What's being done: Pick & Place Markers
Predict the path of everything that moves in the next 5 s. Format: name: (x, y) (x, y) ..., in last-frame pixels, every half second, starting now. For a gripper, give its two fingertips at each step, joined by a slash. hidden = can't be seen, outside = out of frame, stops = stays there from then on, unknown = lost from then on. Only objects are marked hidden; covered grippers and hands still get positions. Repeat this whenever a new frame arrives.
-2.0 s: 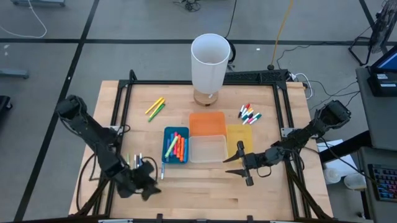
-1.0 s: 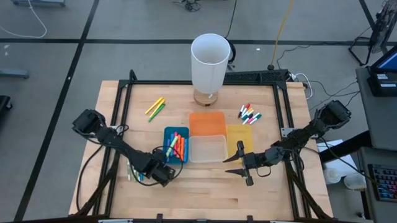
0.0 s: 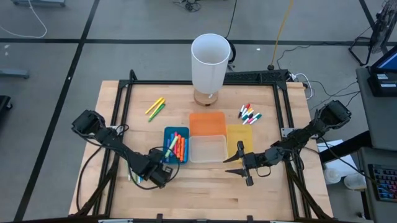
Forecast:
blue-capped white pen: (161, 167) (148, 165) (175, 161) (202, 157) (207, 159) (207, 160) (235, 148) (241, 143) (241, 144) (244, 145) (247, 145)
robot's left gripper: (155, 168)/(156, 168) (147, 167)/(148, 168) (177, 160)/(178, 161) (205, 156)/(205, 158) (208, 159)/(208, 160) (208, 159)/(208, 162) (187, 159)/(189, 167) (177, 156)/(180, 163) (171, 167)/(174, 174) (138, 169)/(144, 170) (122, 170)/(129, 171)
robot's right gripper: (225, 171)/(223, 163) (225, 171)/(223, 163) (224, 168)/(222, 160) (216, 163)/(214, 151) (205, 160)/(204, 149) (208, 164)/(208, 163) (227, 150)/(227, 149) (238, 141)/(238, 138) (238, 143)/(238, 135) stops

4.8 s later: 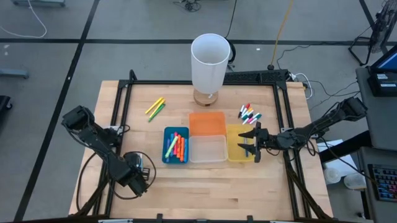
blue-capped white pen: (246, 145) (247, 145) (247, 145) (247, 145) (247, 145) (247, 144) (247, 144) (247, 144) (247, 144) (250, 144) (255, 143)
light green and white pen: hidden hidden (137, 166) (141, 164) (155, 157) (170, 149) (182, 143) (182, 145) (183, 146) (188, 147) (195, 146)
green and white pen: hidden (136, 169) (138, 168) (141, 168) (145, 166) (148, 164) (151, 163) stops
brown-capped white pen: hidden (139, 168) (146, 168) (154, 167) (155, 167) stops
light blue pen: (141, 167) (142, 166) (151, 164) (161, 160) stops
teal box of thick markers: (176, 145) (176, 145) (176, 145) (176, 145) (176, 145) (176, 145) (176, 145) (176, 145) (177, 145) (182, 146) (189, 148)
clear plastic box: (208, 149) (208, 149) (208, 149) (208, 149) (208, 149) (208, 149) (208, 149) (209, 149) (209, 149) (214, 148) (223, 148)
yellow plastic box: (240, 143) (240, 143) (240, 143) (240, 143) (240, 143) (240, 143) (240, 143) (240, 143) (241, 143) (246, 143) (254, 143)
robot's left gripper: (126, 172)/(132, 172) (125, 170)/(132, 170) (129, 171)/(134, 171) (131, 161)/(132, 162) (157, 158)/(157, 158) (176, 154)/(176, 154) (174, 149)/(175, 149) (158, 142)/(158, 143) (157, 143)/(157, 144) (158, 141)/(158, 142) (159, 141)/(160, 142)
robot's right gripper: (238, 144)/(238, 136) (238, 144)/(238, 136) (238, 144)/(238, 136) (238, 144)/(238, 136) (237, 144)/(237, 136) (231, 151)/(230, 143) (204, 158)/(205, 149) (180, 146)/(181, 137) (181, 143)/(182, 135) (182, 146)/(183, 138) (190, 147)/(188, 140)

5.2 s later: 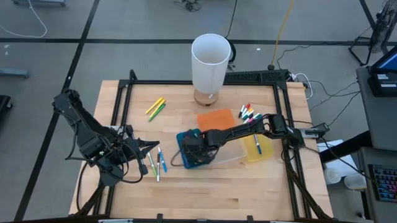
blue-capped white pen: (257, 142) (266, 139) (270, 137) (271, 137) (271, 138) (271, 138) (270, 138) (262, 140) (246, 145) (238, 149) (237, 150)
teal box of thick markers: (192, 148) (193, 146) (193, 143) (192, 142) (191, 141) (191, 141) (191, 141) (190, 141) (186, 142) stops
clear plastic box: (226, 148) (231, 146) (234, 144) (235, 144) (235, 144) (235, 144) (234, 144) (228, 147) (219, 156) (216, 159) (216, 159)
yellow plastic box: (257, 143) (263, 141) (266, 139) (267, 139) (267, 139) (267, 139) (265, 139) (260, 140) (252, 144) stops
robot's left gripper: (160, 142)/(160, 142) (160, 143)/(160, 143) (160, 142)/(160, 144) (160, 145)/(161, 146) (164, 142)/(165, 145) (166, 136)/(166, 137) (167, 131)/(168, 132) (167, 133)/(168, 133) (167, 133)/(168, 133) (185, 150)/(185, 152) (190, 140)/(193, 147)
robot's right gripper: (197, 150)/(192, 145) (200, 146)/(194, 143) (203, 143)/(197, 141) (187, 143)/(183, 139) (216, 132)/(216, 125) (273, 115)/(273, 115) (282, 123)/(282, 123) (268, 129)/(268, 129) (256, 122)/(256, 122) (243, 114)/(243, 114) (234, 107)/(234, 107)

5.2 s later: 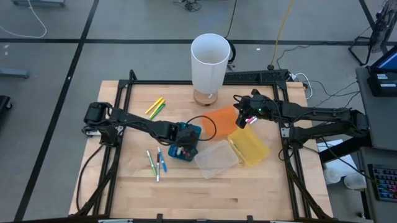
robot's left gripper: (190, 138)/(194, 145) (190, 138)/(195, 144) (190, 140)/(192, 143) (190, 141)/(192, 143) (193, 136)/(194, 138) (188, 136)/(189, 138) (187, 139)/(188, 141) (181, 137)/(183, 138) (180, 135)/(183, 140) (180, 136)/(182, 139) (181, 136)/(182, 137)

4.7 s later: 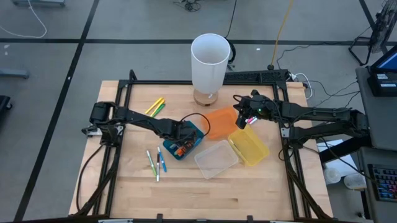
light green and white pen: hidden hidden (195, 126) (198, 127) (205, 127) (229, 132) (245, 140) (248, 142) stops
robot's left gripper: (180, 137)/(182, 138) (184, 133)/(184, 133) (199, 125)/(199, 127) (200, 126)/(200, 127) (201, 126)/(201, 128) (197, 127)/(199, 134) (190, 130)/(192, 135) (164, 129)/(165, 131) (164, 136)/(164, 137) (157, 138)/(158, 139) (176, 148)/(177, 149)
robot's right gripper: (234, 106)/(234, 106) (233, 107)/(233, 107) (215, 126)/(214, 121) (197, 134)/(196, 124) (196, 127)/(196, 127) (226, 136)/(226, 136) (245, 146)/(246, 142) (247, 149)/(247, 142) (243, 147)/(243, 140) stops

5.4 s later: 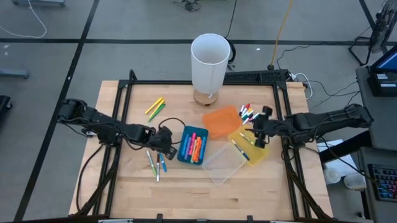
robot's left gripper: (172, 146)/(172, 147) (168, 141)/(168, 141) stops
robot's right gripper: (248, 129)/(249, 122) (224, 123)/(224, 122) (219, 129)/(219, 129) (211, 135)/(211, 135) (220, 130)/(220, 130) (217, 140)/(217, 140) (204, 136)/(204, 136) (210, 127)/(210, 127) (199, 123)/(199, 123) (205, 118)/(205, 118) (224, 168)/(224, 168)

